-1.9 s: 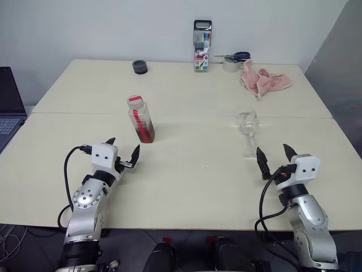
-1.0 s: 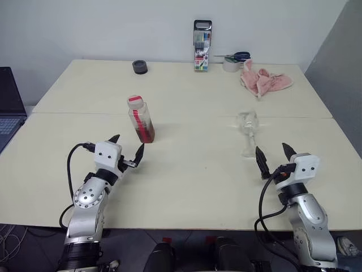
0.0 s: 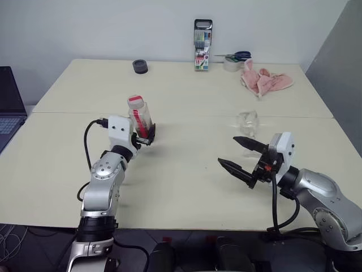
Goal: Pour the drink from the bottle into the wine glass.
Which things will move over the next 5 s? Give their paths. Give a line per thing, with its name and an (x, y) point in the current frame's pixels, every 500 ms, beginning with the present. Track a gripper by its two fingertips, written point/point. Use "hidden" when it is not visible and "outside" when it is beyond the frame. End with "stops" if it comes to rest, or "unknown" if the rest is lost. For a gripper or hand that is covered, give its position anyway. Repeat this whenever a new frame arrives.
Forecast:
clear drink bottle with red stripe: (142, 121) (142, 121) (142, 121) (143, 121) (161, 127) (189, 135) (204, 140) (206, 140) (205, 143) (204, 139) (206, 139)
bottle cap with red stripe: (135, 101) (135, 101) (136, 101) (137, 102) (157, 108) (189, 115) (206, 120) (208, 121) (207, 126) (206, 121) (208, 121)
left gripper: (131, 117)/(155, 123) (129, 110)/(153, 113) (131, 108)/(151, 111) (132, 107)/(150, 109) (154, 111)/(172, 117) (192, 121)/(202, 130) (213, 128)/(217, 139) (215, 129)/(218, 140) (214, 132)/(218, 145) (213, 128)/(216, 139) (214, 128)/(218, 140)
right gripper: (218, 158)/(232, 138) (215, 164)/(228, 139) (215, 162)/(227, 138) (214, 159)/(227, 134) (214, 142)/(231, 121) (206, 127)/(226, 108) (196, 124)/(218, 106) (194, 122)/(210, 109) (198, 133)/(205, 116) (203, 130)/(216, 107) (201, 126)/(213, 108)

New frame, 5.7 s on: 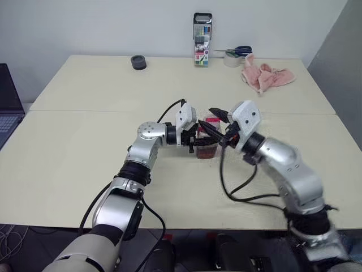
bottle cap with red stripe: (212, 122) (213, 121) (213, 118) (213, 115) (214, 119) (211, 119) (206, 114) (206, 116) stops
right gripper: (198, 120)/(209, 109) (199, 121)/(213, 108) (200, 115)/(221, 103) (200, 110)/(224, 100) (202, 117)/(213, 108) (199, 127)/(209, 109) (195, 123)/(212, 100) (199, 125)/(217, 103) (200, 129)/(218, 107) (195, 118)/(215, 99) (197, 120)/(217, 100)

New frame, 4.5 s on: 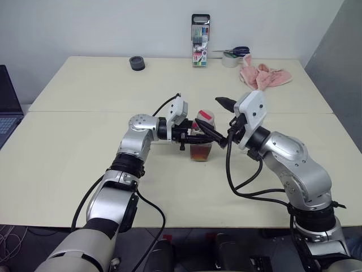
clear drink bottle with red stripe: (202, 138) (202, 138) (202, 138) (202, 138) (201, 139) (200, 141) (200, 141) (199, 141) (184, 134) (151, 118) (111, 114)
bottle cap with red stripe: (205, 117) (205, 118) (205, 118) (205, 118) (204, 119) (203, 121) (202, 121) (217, 123) (272, 138) (273, 157) hidden
left gripper: (213, 126)/(216, 139) (213, 127)/(216, 139) (213, 127)/(215, 139) (212, 127)/(215, 140) (212, 128)/(215, 141) (211, 129)/(215, 142) (211, 130)/(215, 143) (209, 130)/(213, 142) (191, 122)/(198, 132) (149, 104)/(163, 110) (102, 100)/(118, 101)
right gripper: (195, 118)/(215, 99) (197, 120)/(217, 100) (199, 122)/(218, 102) (196, 124)/(215, 105) (196, 123)/(210, 108) (195, 123)/(204, 112) (195, 124)/(203, 112) (209, 125)/(218, 114) (266, 133)/(281, 130) (257, 141)/(279, 132) (186, 133)/(201, 111)

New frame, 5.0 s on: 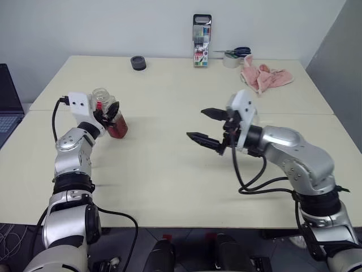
clear drink bottle with red stripe: (111, 114) (108, 116) (107, 116) (109, 116) (108, 116) (103, 118) (103, 118) (102, 119) (101, 119) (102, 120) (99, 122)
clear wine glass: (250, 130) (249, 130) (248, 130) (249, 130) (249, 130) (246, 129) (247, 128) (245, 118) (237, 98) (244, 118) (234, 127)
left gripper: (102, 100)/(118, 101) (100, 112)/(123, 114) (102, 127)/(125, 132) (116, 143)/(137, 150) (148, 151)/(162, 167) (177, 145)/(184, 168) (182, 145)/(189, 168) (183, 143)/(191, 166) (175, 133)/(185, 154) (176, 132)/(187, 152) (164, 138)/(177, 156)
right gripper: (186, 133)/(201, 111) (178, 140)/(192, 117) (184, 146)/(197, 122) (202, 142)/(216, 123) (230, 131)/(242, 123) (244, 130)/(248, 132) (243, 132)/(247, 134) (242, 124)/(246, 126) (229, 109)/(236, 110) (234, 125)/(241, 127) (222, 134)/(229, 136)

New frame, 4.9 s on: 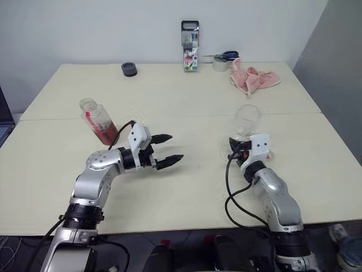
clear drink bottle with red stripe: (100, 122) (100, 121) (103, 120) (103, 120) (103, 120) (108, 119) (110, 118) (109, 118) (109, 118) (113, 118) (157, 78)
bottle cap with red stripe: (268, 155) (268, 155) (270, 155) (270, 155) (270, 156) (273, 157) (275, 158) (274, 158) (274, 158) (274, 158) hidden
clear wine glass: (243, 131) (207, 119) (191, 120) (191, 120) (191, 120) (195, 120) stops
left gripper: (173, 137)/(184, 155) (143, 139)/(159, 154) (136, 131)/(153, 146) (142, 122)/(157, 141) (137, 122)/(155, 139) (93, 145)/(118, 151) (91, 131)/(115, 136) (95, 120)/(119, 128) (98, 116)/(122, 122) (105, 113)/(121, 117) (143, 61)/(166, 83)
right gripper: (230, 138)/(237, 140) (199, 128)/(207, 128) (185, 130)/(194, 128) (183, 134)/(196, 128) (184, 144)/(200, 130) (189, 175)/(200, 152) (183, 170)/(195, 146) (183, 166)/(195, 143) (182, 164)/(192, 138) (183, 162)/(194, 135) (210, 135)/(227, 116)

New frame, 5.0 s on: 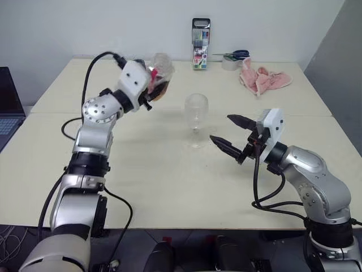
clear drink bottle with red stripe: (157, 78) (173, 78) (176, 76) (176, 71) (176, 66) (175, 63) (174, 59) (175, 59) (177, 60) (172, 62) (156, 67)
left gripper: (143, 61)/(166, 83) (178, 66)/(177, 87) (182, 67)/(175, 84) (182, 61)/(175, 78) (182, 56)/(175, 74) (181, 54)/(174, 71) (179, 49)/(173, 67) (179, 49)/(173, 67) (180, 49)/(174, 67) (172, 53)/(172, 70) (147, 61)/(165, 74)
right gripper: (210, 135)/(227, 116) (213, 125)/(231, 107) (218, 128)/(236, 108) (219, 128)/(238, 107) (219, 130)/(238, 109) (219, 132)/(237, 111) (218, 134)/(236, 112) (216, 135)/(234, 113) (214, 136)/(232, 114) (208, 138)/(226, 114) (199, 141)/(217, 114)

